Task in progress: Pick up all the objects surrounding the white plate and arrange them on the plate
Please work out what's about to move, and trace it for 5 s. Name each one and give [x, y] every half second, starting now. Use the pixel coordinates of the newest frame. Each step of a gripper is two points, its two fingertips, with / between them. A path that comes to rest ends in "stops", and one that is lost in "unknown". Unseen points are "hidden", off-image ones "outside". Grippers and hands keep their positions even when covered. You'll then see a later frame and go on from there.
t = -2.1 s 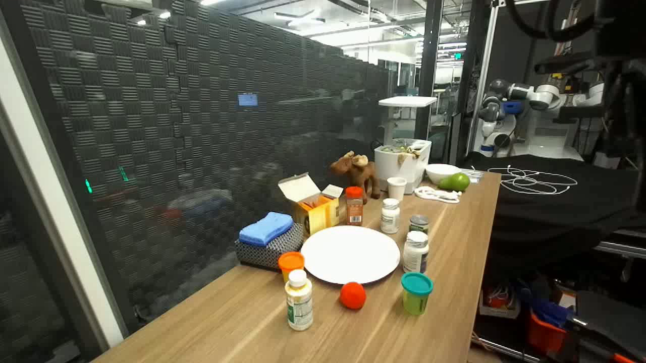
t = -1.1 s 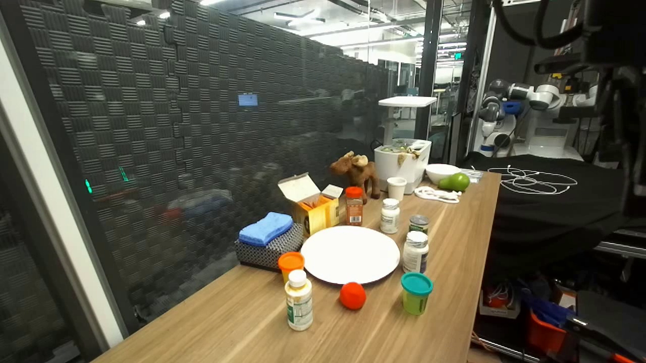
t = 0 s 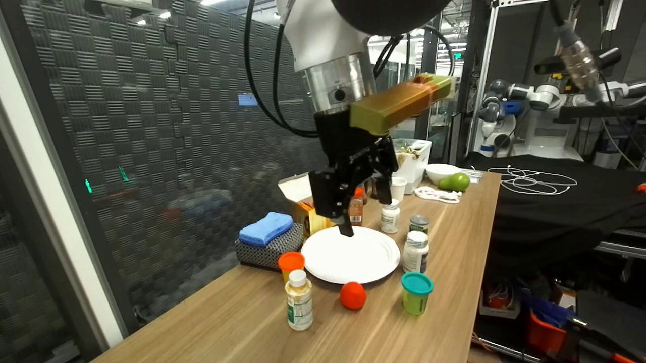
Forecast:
yellow tub with orange lid: [292, 268] [292, 268] [292, 268] [292, 268] [292, 268] [292, 268] [290, 264] [291, 254] [320, 240] [344, 241] [342, 239]
gripper: [386, 202]/[351, 232] [338, 235]/[295, 260] [320, 247]/[277, 270] [320, 250]/[278, 271] [319, 259]/[278, 280] [317, 259]/[279, 279] [303, 264]/[281, 276] [303, 248]/[281, 259] [335, 236]/[314, 247] [357, 239]/[339, 249] [356, 228]/[338, 236]

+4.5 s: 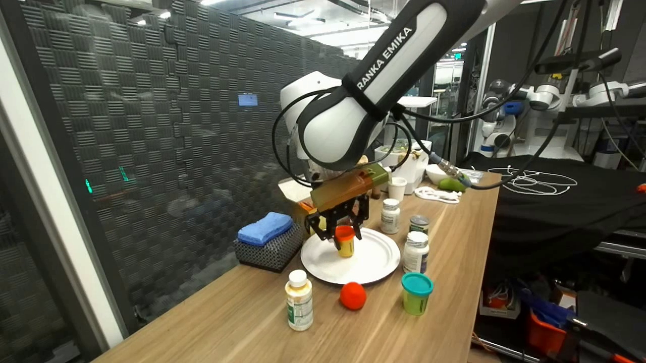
gripper: [358, 238]/[340, 248] [355, 228]/[337, 236] [350, 235]/[331, 243] [348, 235]/[330, 242] [348, 232]/[330, 238] [349, 230]/[323, 240] [331, 212]/[294, 227] [305, 216]/[258, 236] [311, 253]/[265, 282] [317, 263]/[273, 296] [317, 268]/[281, 296]

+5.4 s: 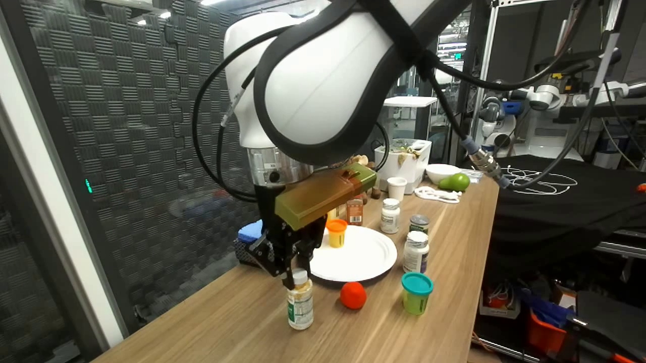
white pill bottle with green label: [299, 300] [301, 280] [333, 233] [344, 254] [342, 237] [331, 236] [323, 238] stops
gripper: [305, 273]/[289, 285] [303, 257]/[290, 265] [338, 213]/[325, 218] [347, 234]/[335, 240] [346, 218]/[335, 223] [336, 218]/[324, 221] [329, 223]/[316, 226] [334, 210]/[303, 223] [334, 199]/[298, 216] [330, 199]/[295, 222] [344, 225]/[308, 255]

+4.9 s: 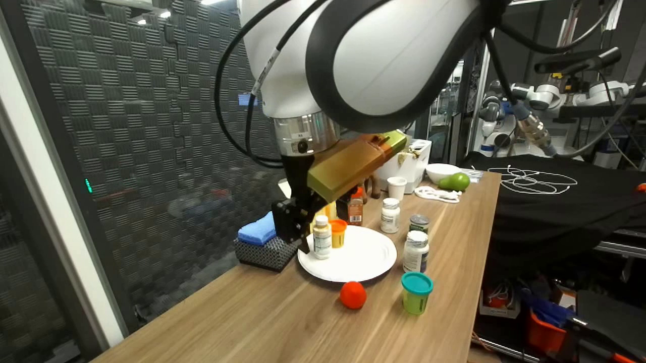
red plush strawberry: [352, 295] [352, 295] [353, 295] [353, 292] [342, 268] [340, 262] [339, 284] [334, 264] [329, 249] [323, 252] [322, 254]
white paper plate: [347, 253] [347, 253] [347, 253] [346, 252] [343, 243] [342, 240] [344, 246] stops
gripper: [341, 218]/[305, 247] [368, 268]/[334, 299] [374, 286]/[343, 320] [369, 289]/[352, 307] [354, 267]/[339, 281] [351, 255]/[336, 268] [351, 284]/[337, 298] [347, 267]/[332, 279] [342, 250]/[327, 260] [335, 253]/[320, 261] [335, 255]/[319, 265]

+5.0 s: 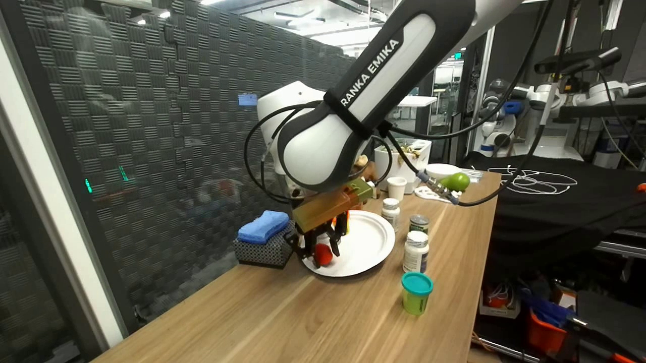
green tub with teal lid: [416, 293] [416, 293] [416, 293] [416, 293] [416, 293] [416, 293] [416, 293] [416, 293] [396, 268] [370, 237] [356, 244]
gripper: [335, 255]/[319, 265] [336, 236]/[302, 256] [353, 219]/[312, 233] [396, 250]/[347, 259] [433, 268]/[382, 273] [442, 281]/[390, 285] [441, 282]/[396, 283] [429, 285]/[401, 286] [418, 260]/[391, 261] [382, 228]/[358, 230] [366, 235]/[345, 237]

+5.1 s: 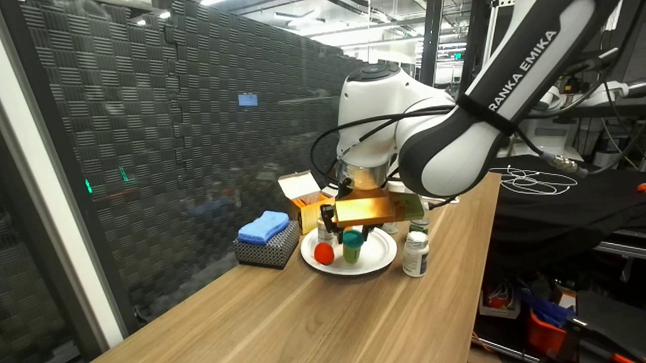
red plush strawberry: [324, 253] [321, 251] [317, 253] [316, 256] [315, 259] [315, 259] [315, 258] [310, 257] stops
green tub with teal lid: [352, 246] [339, 253] [332, 258] [341, 262] [350, 266] [346, 262] [340, 258] [334, 254] [332, 254] [337, 260] [340, 263]
white paper plate: [349, 248] [349, 249] [348, 255] [345, 255] [343, 255] stops
gripper: [362, 238]/[341, 241] [349, 247]/[327, 249] [343, 252]/[320, 255] [349, 263]/[326, 270] [362, 268]/[339, 276] [367, 266]/[343, 271] [353, 261]/[329, 262] [341, 264]/[317, 261] [344, 261]/[320, 255] [348, 269]/[323, 260] [357, 277]/[332, 268]

